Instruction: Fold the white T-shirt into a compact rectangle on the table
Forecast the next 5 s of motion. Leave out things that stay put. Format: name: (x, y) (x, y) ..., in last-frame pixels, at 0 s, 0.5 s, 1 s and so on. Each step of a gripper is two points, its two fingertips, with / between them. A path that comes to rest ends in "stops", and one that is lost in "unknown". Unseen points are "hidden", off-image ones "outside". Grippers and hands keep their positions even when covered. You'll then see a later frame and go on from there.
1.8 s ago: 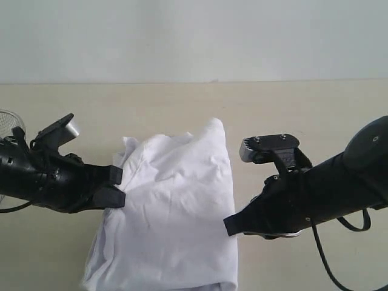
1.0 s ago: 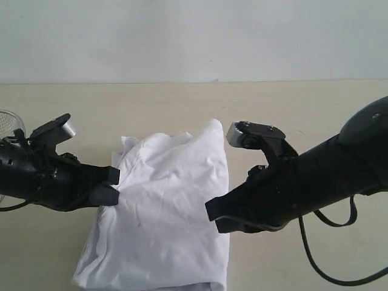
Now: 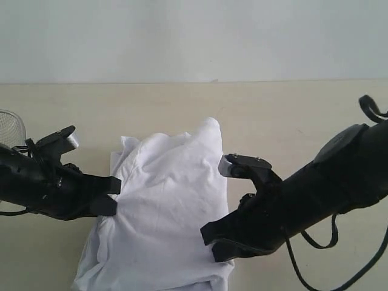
robot's left gripper: (111, 211)/(113, 210) (111, 211)/(113, 210) (112, 212)/(115, 211) (113, 215)/(117, 214) (104, 210)/(128, 205) (126, 130)/(131, 129) (151, 148)/(155, 147) (141, 165)/(145, 164) (139, 157)/(143, 156) (150, 142)/(154, 141) (142, 159)/(146, 158)
robot's right gripper: (214, 256)/(214, 256) (215, 279)/(216, 279) outside (206, 249)/(206, 249) (209, 264)/(209, 264) (209, 264)/(209, 264) (209, 264)/(209, 264) (209, 262)/(209, 262) (210, 260)/(210, 260) stops

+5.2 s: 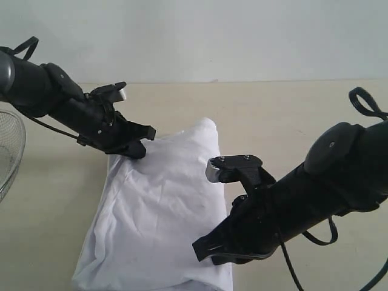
robot's left gripper: (138, 156)/(142, 156) (135, 129)/(139, 129) (118, 231)/(120, 231) (103, 237)/(105, 238) (87, 232)/(90, 232) (101, 247)/(104, 248) (84, 264)/(86, 264) (82, 240)/(84, 241) (115, 194)/(117, 194) (115, 211)/(118, 211) (113, 180)/(115, 180)
robot's right gripper: (211, 258)/(212, 258) (212, 259)/(212, 259) (212, 256)/(212, 256) (212, 256)/(212, 256) (212, 256)/(212, 256) (212, 257)/(212, 256) (212, 257)/(213, 257) (213, 256)/(213, 256) (212, 253)/(212, 253) (212, 253)/(212, 253) (219, 210)/(219, 210)

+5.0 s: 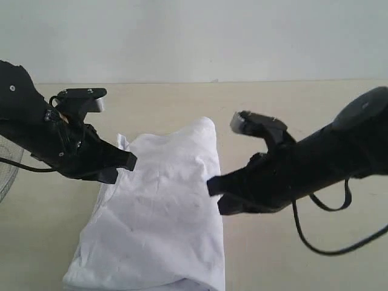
white T-shirt: (156, 214) (156, 214) (155, 214) (152, 214) (144, 214) (164, 210) (213, 188) (258, 166) (294, 155) (300, 154) (301, 151)
robot's left gripper: (113, 180)/(115, 180) (113, 181)/(115, 181) (112, 204)/(114, 204) (112, 204)/(114, 204) (112, 204)/(114, 204) (114, 199)/(117, 199) (110, 146)/(112, 146) (102, 126)/(104, 126) (100, 130)/(102, 130) stops
robot's right gripper: (219, 210)/(219, 210) (211, 190)/(236, 203) (205, 194)/(228, 208) (182, 197)/(206, 212) (179, 203)/(192, 211) (194, 204)/(195, 204) (244, 172)/(245, 172) (293, 147)/(294, 147) (328, 147)/(329, 148) (333, 155)/(334, 156) (334, 152)/(335, 153)

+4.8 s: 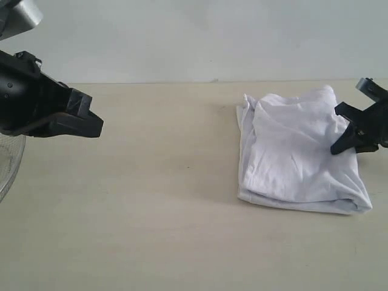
robot's left gripper: (100, 130)/(102, 130) (100, 132)/(102, 132) (99, 156)/(102, 156) (98, 105)/(101, 105) (55, 151)/(56, 150) (25, 182)/(25, 183) (32, 196)/(33, 198) outside outside outside outside
robot's right gripper: (333, 154)/(334, 155) (323, 138)/(344, 152) (339, 131)/(368, 144) (376, 125)/(377, 125) (295, 170)/(295, 170) (304, 256)/(304, 256) stops

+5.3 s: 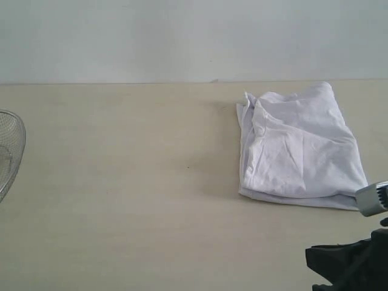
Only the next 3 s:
robot's right gripper: (307, 256)/(307, 256) outside outside outside stops

